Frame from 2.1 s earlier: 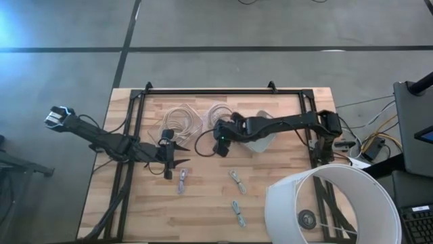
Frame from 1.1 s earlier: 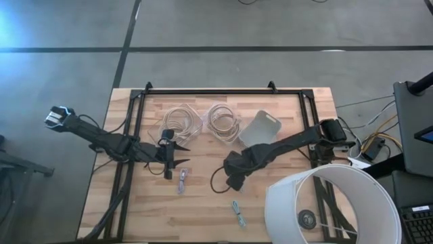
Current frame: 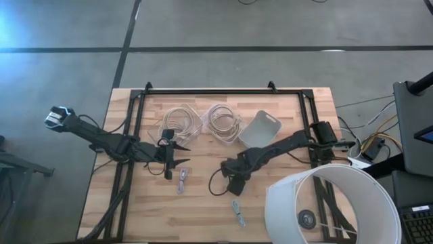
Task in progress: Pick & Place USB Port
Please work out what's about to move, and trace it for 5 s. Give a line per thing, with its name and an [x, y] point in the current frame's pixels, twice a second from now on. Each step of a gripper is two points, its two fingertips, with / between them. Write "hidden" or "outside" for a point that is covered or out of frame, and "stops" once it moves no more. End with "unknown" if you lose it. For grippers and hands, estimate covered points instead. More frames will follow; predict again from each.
pale green USB cable: [237, 182] hidden hidden hidden hidden hidden hidden [262, 133] stops
robot's left gripper: [190, 150]/[190, 157] [190, 150]/[190, 157] [190, 150]/[190, 157] [190, 150]/[190, 157] [190, 150]/[190, 157] [190, 150]/[190, 157] [190, 150]/[190, 157] [190, 150]/[190, 157] [189, 159]/[188, 167] [182, 166]/[182, 172] [182, 173]/[184, 178]
robot's right gripper: [237, 184]/[239, 180] [238, 183]/[239, 181] [233, 160]/[233, 158] [248, 137]/[249, 135] [258, 131]/[259, 129] [260, 132]/[261, 130] [261, 129]/[263, 124] [248, 121]/[251, 116] [243, 124]/[245, 119] stops

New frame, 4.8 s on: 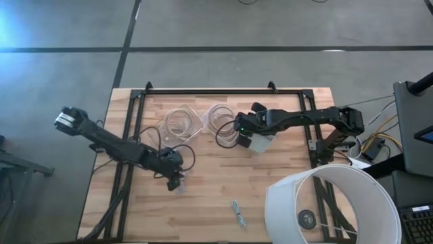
purple USB cable: [182, 181] [182, 181] [182, 181] [183, 180] [188, 175] [193, 169] [201, 163] [211, 158] [216, 155] stops
robot's left gripper: [182, 172]/[183, 177] [179, 165]/[182, 171] [176, 183]/[180, 187] [178, 183]/[183, 186] [180, 183]/[183, 184] [188, 176]/[189, 177] [193, 163]/[193, 164] [209, 160]/[209, 161] [214, 156]/[214, 157] stops
robot's right gripper: [242, 126]/[244, 121] [242, 125]/[244, 121] [242, 126]/[244, 121] [241, 125]/[243, 120] [240, 125]/[242, 120] [233, 141]/[233, 137] [228, 153]/[228, 148] [225, 161]/[225, 154] [223, 161]/[223, 153] stops

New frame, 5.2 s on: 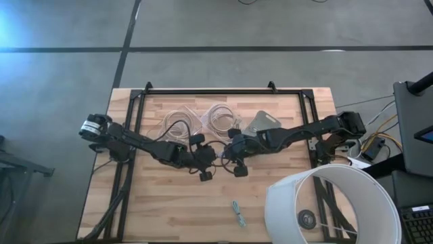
robot's right gripper: [223, 158]/[223, 156] [233, 154]/[233, 153] [248, 140]/[248, 139] [262, 134]/[262, 133] [259, 138]/[259, 137] stops

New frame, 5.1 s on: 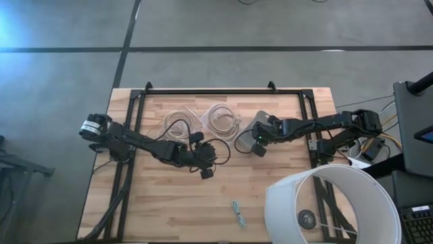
robot's left gripper: [215, 149]/[217, 156] [215, 149]/[217, 156] [215, 149]/[217, 156] [215, 149]/[217, 156] [215, 149]/[217, 156] [216, 148]/[218, 155] [217, 151]/[218, 158] [221, 164]/[221, 171] [221, 159]/[221, 166] stops
robot's right gripper: [257, 137]/[258, 136] [256, 139]/[258, 134] [258, 139]/[261, 134] [256, 145]/[259, 139] [247, 156]/[249, 149] [247, 163]/[251, 157] [249, 171]/[251, 166] [248, 172]/[251, 166] [243, 183]/[245, 179] [239, 200]/[241, 195] [236, 204]/[238, 199]

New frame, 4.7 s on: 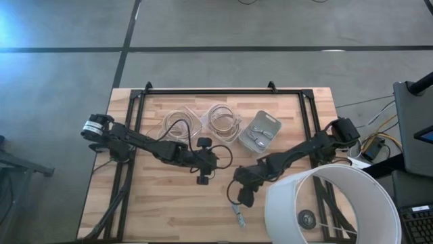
teal USB cable: [239, 213] [239, 213] [239, 213] [239, 213] [239, 213] [239, 213] [239, 211] [241, 199] [249, 167] [254, 146] hidden
robot's right gripper: [239, 200]/[241, 195] [237, 209]/[238, 204] [235, 208]/[237, 203] [236, 207]/[237, 202] [234, 207]/[235, 202] [234, 209]/[235, 204] [233, 206]/[233, 206] [234, 196]/[234, 196] [241, 162]/[241, 162] [245, 139]/[245, 139] [255, 130]/[255, 130]

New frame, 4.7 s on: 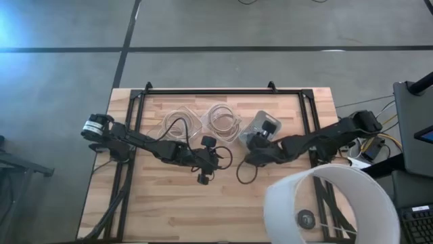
robot's left gripper: [223, 158]/[221, 165] [223, 158]/[222, 165] [223, 158]/[222, 165] [223, 158]/[222, 165] [230, 156]/[229, 164] [232, 155]/[232, 163] [232, 155]/[232, 163] [232, 155]/[232, 163] [232, 155]/[232, 163] [222, 140]/[224, 148] [211, 132]/[213, 140]
robot's right gripper: [247, 135]/[247, 135] [257, 127]/[257, 127] [261, 125]/[261, 125] [259, 125]/[259, 125] [257, 124]/[257, 124] [257, 124]/[257, 124] [256, 125]/[260, 122] [252, 124]/[256, 120] [240, 125]/[242, 120] [238, 123]/[241, 118] [233, 118]/[236, 113]

